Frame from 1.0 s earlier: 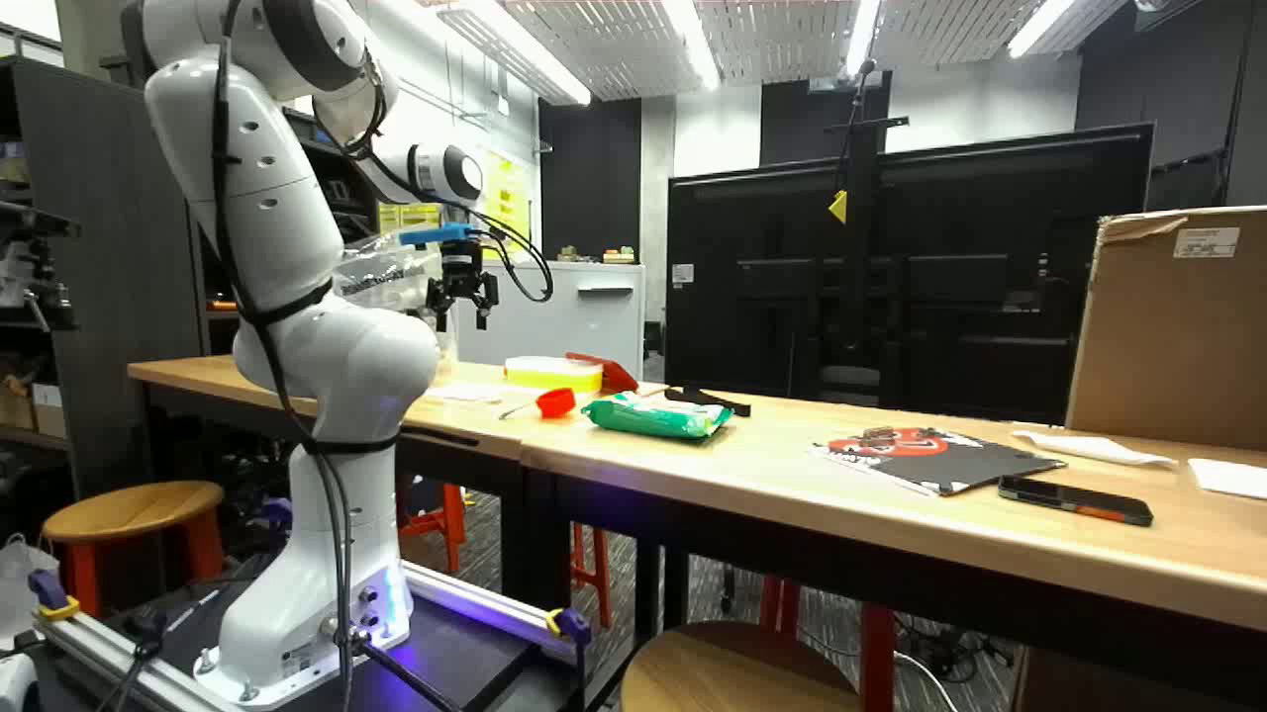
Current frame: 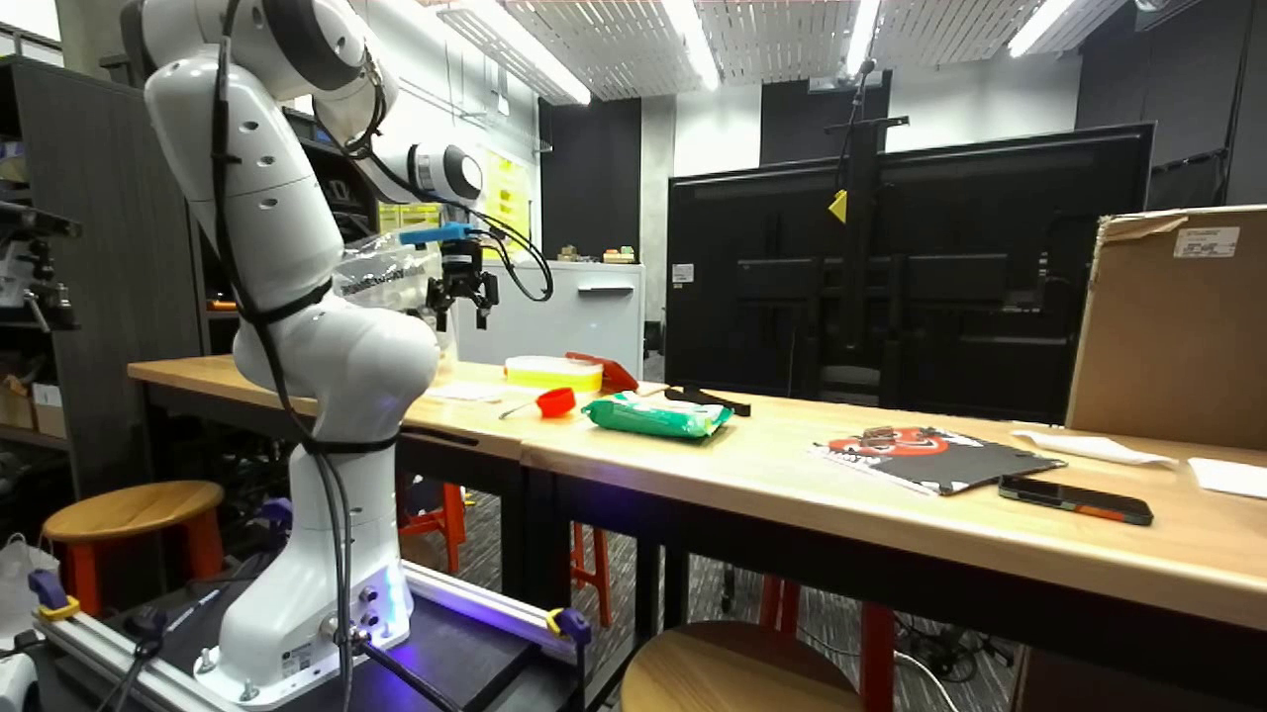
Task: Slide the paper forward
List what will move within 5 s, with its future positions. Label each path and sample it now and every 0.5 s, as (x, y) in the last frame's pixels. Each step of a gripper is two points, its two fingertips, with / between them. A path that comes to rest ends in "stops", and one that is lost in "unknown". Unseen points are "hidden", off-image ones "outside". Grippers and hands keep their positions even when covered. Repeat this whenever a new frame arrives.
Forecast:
gripper: (480, 329)/(444, 331) (480, 329)/(444, 331) (479, 332)/(443, 333) (496, 328)/(459, 333) (498, 331)/(461, 333) (498, 352)/(465, 348) (494, 377)/(467, 368) (490, 378)/(466, 369) (490, 389)/(467, 381) stops

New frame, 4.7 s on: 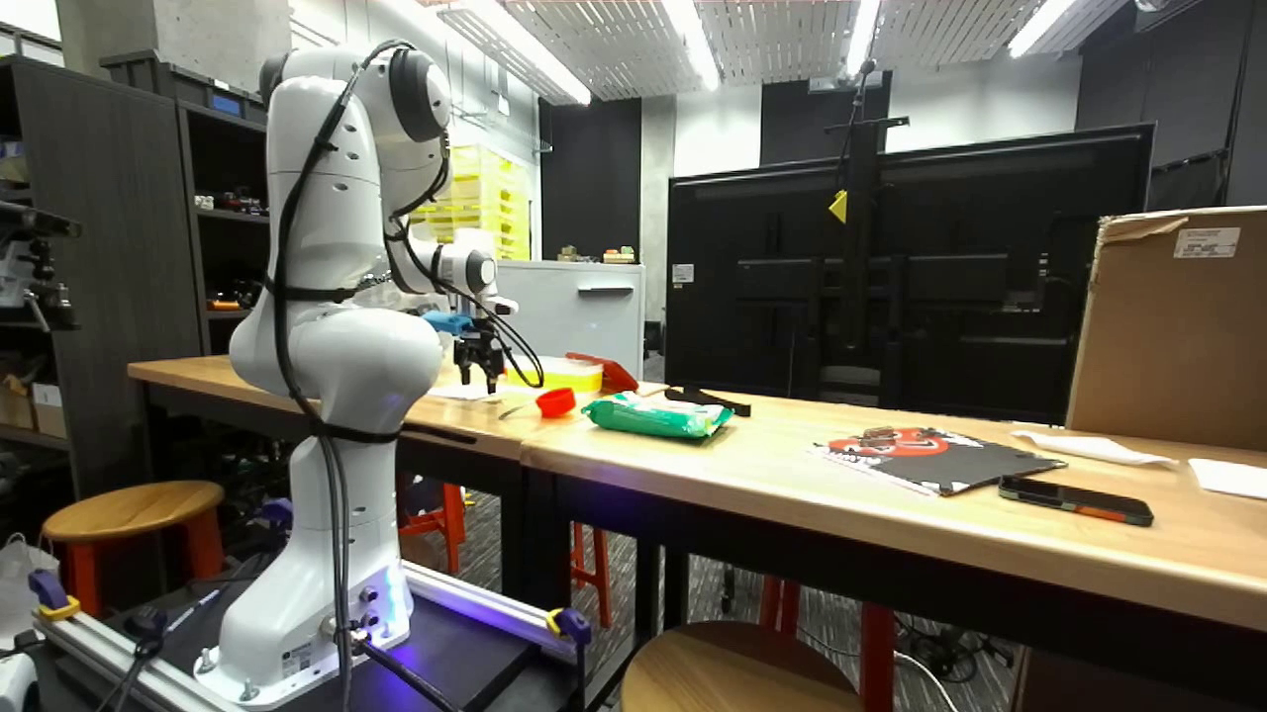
gripper: (491, 393)/(468, 385) (488, 393)/(464, 386) (485, 396)/(464, 390) (480, 395)/(473, 393) (477, 394)/(477, 394) (477, 396)/(477, 396) (477, 397)/(476, 397) (482, 401)/(482, 401) (484, 404)/(484, 404) (491, 400)/(484, 400) (497, 391)/(478, 390)

